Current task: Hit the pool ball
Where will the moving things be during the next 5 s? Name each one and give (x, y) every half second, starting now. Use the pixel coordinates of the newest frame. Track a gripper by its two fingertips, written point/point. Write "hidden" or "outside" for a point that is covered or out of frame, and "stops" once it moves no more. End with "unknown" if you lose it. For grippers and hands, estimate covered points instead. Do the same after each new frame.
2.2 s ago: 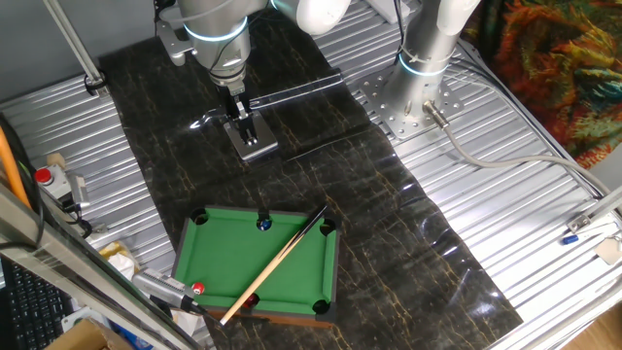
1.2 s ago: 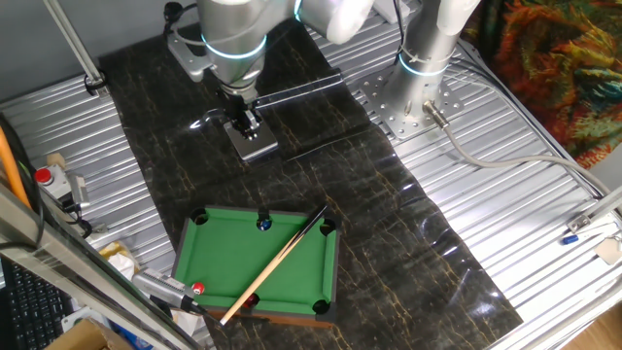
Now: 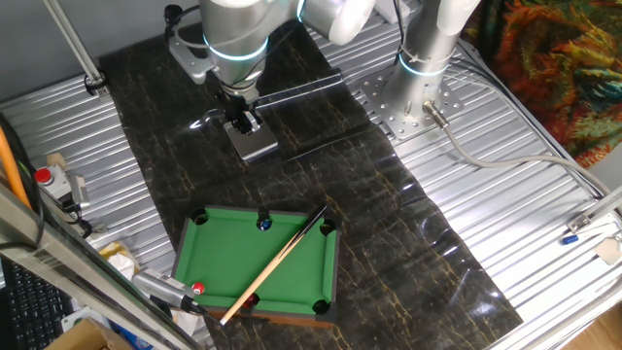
gripper: (239, 131)/(239, 131) (240, 131)/(240, 131) (239, 131)/(239, 131) (240, 131)/(240, 131) (240, 131)/(240, 131) (240, 131)/(240, 131) (248, 136)/(248, 136) (266, 154)/(266, 154) (285, 181)/(285, 181) (300, 206)/(297, 203) (306, 218)/(296, 208)

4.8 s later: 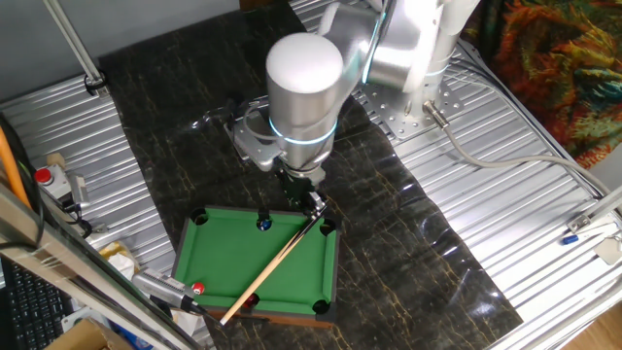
wooden pool cue with black handle: (274, 263) (274, 263) (274, 263) (274, 263) (274, 263) (274, 263) (270, 262) (268, 256) (270, 247) (277, 245) (284, 243)
gripper: (303, 212)/(297, 206) (307, 223)/(295, 211) (303, 233)/(292, 220) (295, 249)/(283, 237) (293, 250)/(279, 240) (292, 252)/(278, 243) (287, 250)/(282, 246) (287, 245)/(283, 240) (289, 241)/(286, 235) (294, 239)/(291, 233) (304, 239)/(301, 233)

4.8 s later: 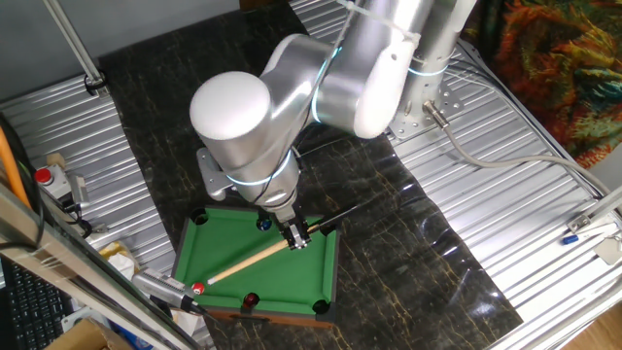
wooden pool cue with black handle: (283, 244) (286, 241) (287, 240) (286, 243) (284, 248) (274, 245) (259, 246) (265, 250) (273, 248) (281, 247) (287, 249)
gripper: (301, 239)/(298, 233) (306, 234)/(304, 229) (306, 236)/(303, 230) (305, 238)/(302, 233) (303, 244)/(301, 238) (296, 245)/(294, 239) (274, 241)/(272, 235) (280, 246)/(279, 240) (290, 249)/(288, 243) (297, 244)/(296, 238) (309, 248)/(308, 242)

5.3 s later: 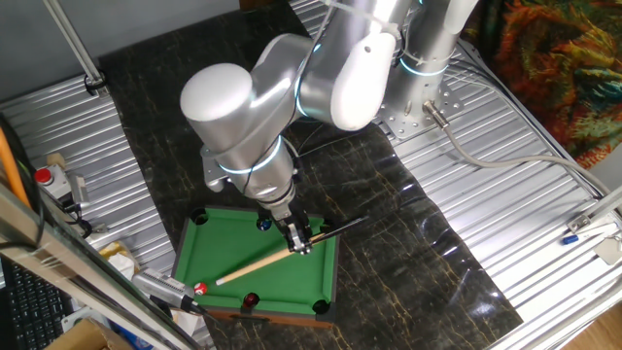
wooden pool cue with black handle: (292, 250) (286, 252) (275, 255) (276, 254) (277, 252) (282, 236) (279, 223) (282, 215) (282, 218) (281, 223) (281, 225)
gripper: (309, 248)/(307, 242) (306, 251)/(304, 245) (294, 250)/(293, 244) (293, 251)/(292, 246) (295, 249)/(293, 243) (301, 237)/(299, 230) (301, 217)/(298, 211) (303, 212)/(301, 206) (302, 216)/(299, 211) (301, 220)/(298, 215) (300, 221)/(297, 216)

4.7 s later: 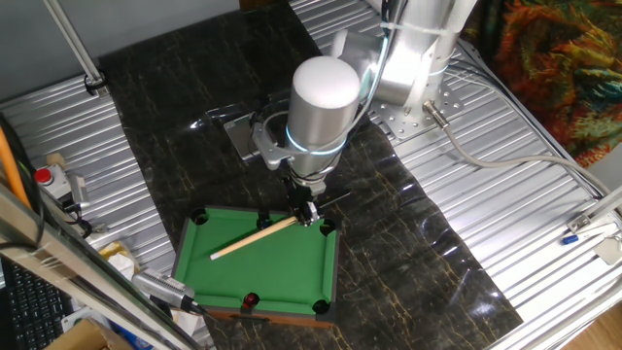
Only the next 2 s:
gripper: (300, 222)/(297, 216) (302, 222)/(297, 214) (307, 225)/(293, 203) (312, 229)/(288, 195) (311, 229)/(288, 195)

